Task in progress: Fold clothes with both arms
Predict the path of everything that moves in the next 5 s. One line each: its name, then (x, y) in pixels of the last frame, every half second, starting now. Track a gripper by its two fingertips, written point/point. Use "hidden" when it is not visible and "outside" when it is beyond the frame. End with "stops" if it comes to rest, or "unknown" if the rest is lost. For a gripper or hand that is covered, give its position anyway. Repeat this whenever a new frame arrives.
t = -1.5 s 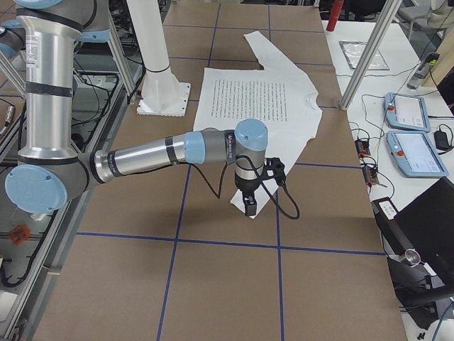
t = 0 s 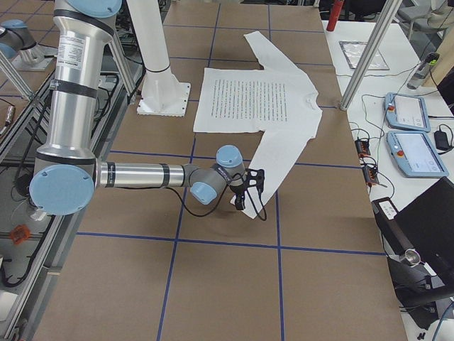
white long-sleeved printed shirt: (264, 112) (264, 112) (264, 111) (264, 111) (264, 111) (265, 109) (264, 105) (263, 102) (261, 99) stops
robot's right gripper: (245, 189)/(243, 207) (242, 192)/(240, 207) (238, 196)/(237, 210) (237, 201)/(236, 206) (240, 193)/(240, 194) (260, 161)/(260, 161) (279, 114)/(279, 114) (288, 81)/(288, 82) (288, 70)/(288, 70) (280, 64)/(281, 64) (271, 60)/(271, 60)

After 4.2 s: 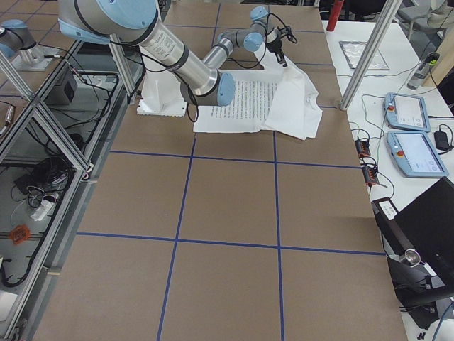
robot's left gripper: outside outside outside outside outside outside/(262, 2) (260, 7)/(256, 13) (252, 18)/(249, 24) (247, 28)/(244, 34) (246, 32)/(242, 38) (245, 35)/(244, 37)
robot's right gripper: (286, 67)/(286, 67) (277, 62)/(277, 62) (268, 59)/(268, 59) (266, 57)/(267, 62) (271, 58)/(272, 68) (277, 72)/(280, 82) (283, 99)/(289, 111) (282, 124)/(291, 138) (281, 128)/(290, 143) stops

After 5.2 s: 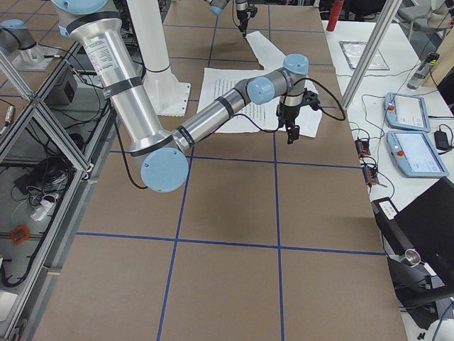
robot's left gripper: (245, 36)/(244, 37) (246, 37)/(246, 37) (255, 37)/(255, 37) (270, 36)/(270, 36) (279, 43)/(279, 43) (278, 65)/(278, 65) (273, 87)/(273, 87) (256, 103)/(256, 103) (253, 103)/(253, 107) (262, 88)/(261, 93) (271, 57)/(267, 63)
robot's right gripper: (281, 128)/(289, 143) (280, 128)/(289, 143) (281, 128)/(289, 143) (280, 128)/(289, 142) (280, 128)/(289, 142) (280, 128)/(289, 143) (280, 128)/(289, 143) (280, 129)/(289, 143) (280, 128)/(289, 143) (276, 117)/(282, 131) (275, 101)/(278, 113)

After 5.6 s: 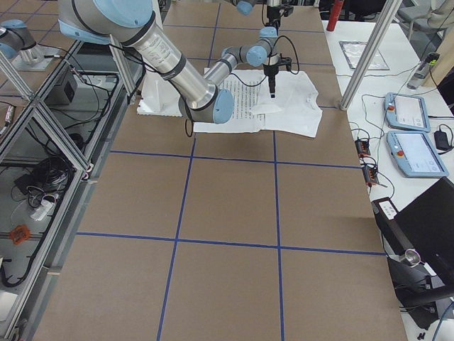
robot's left gripper: (275, 38)/(269, 43) (275, 37)/(268, 42) (275, 37)/(268, 42) (274, 37)/(268, 42) (274, 37)/(268, 42) (274, 37)/(268, 42) (267, 36)/(263, 42) (247, 45)/(245, 52) (225, 58)/(225, 64) (213, 65)/(214, 71) (210, 71)/(210, 74)
robot's right gripper: (273, 89)/(273, 98) (271, 92)/(271, 100) (270, 99)/(271, 105) (268, 106)/(272, 110) (272, 118)/(280, 120) (280, 126)/(290, 130) (266, 118)/(271, 130) (237, 116)/(237, 130) (218, 116)/(216, 129) (214, 115)/(212, 129) (214, 116)/(212, 129)

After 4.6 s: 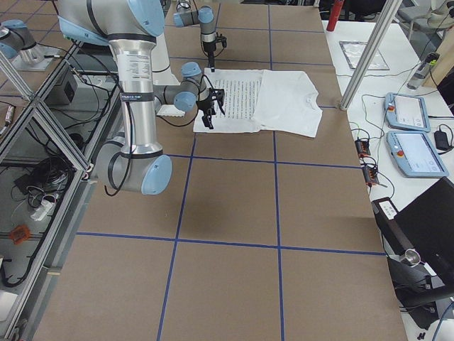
white long-sleeved printed shirt: (258, 102) (258, 102) (258, 102) (258, 102) (258, 102) (257, 101) (257, 101) (257, 101) (256, 101) (252, 100) (249, 98)
robot's left gripper: (212, 66)/(213, 72) (209, 71)/(210, 74) (208, 71)/(209, 74) (208, 71)/(208, 73) (207, 71)/(207, 71) (205, 67)/(205, 67) (205, 67)/(205, 67) (205, 67)/(205, 67) (205, 67)/(205, 67) (205, 67)/(205, 67) (199, 55)/(199, 55)
robot's right gripper: (214, 116)/(212, 129) (213, 116)/(212, 129) (213, 116)/(211, 129) (213, 116)/(211, 129) (211, 116)/(209, 129) (205, 118)/(203, 130) (200, 124)/(198, 132) (198, 125)/(196, 132) (197, 127)/(196, 131) (197, 128)/(197, 128) (191, 113)/(191, 113)

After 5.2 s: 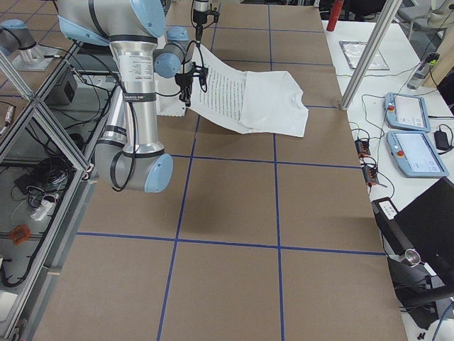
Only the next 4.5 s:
white long-sleeved printed shirt: (248, 98) (256, 100) (264, 101) (267, 102) (269, 103) stops
robot's left gripper: (199, 48)/(199, 48) (216, 42)/(216, 42) (245, 38)/(245, 39) (264, 48)/(264, 48) (279, 60)/(279, 61) (284, 68)/(284, 68) (281, 62)/(280, 65) (264, 60)/(262, 67) (253, 65)/(251, 71) (248, 71)/(247, 75)
robot's right gripper: (189, 106)/(189, 107) (209, 92)/(209, 93) (244, 90)/(244, 90) (268, 92)/(268, 92) (288, 106)/(288, 106) (292, 119)/(292, 119) (292, 114)/(292, 121) (291, 110)/(291, 121) stops

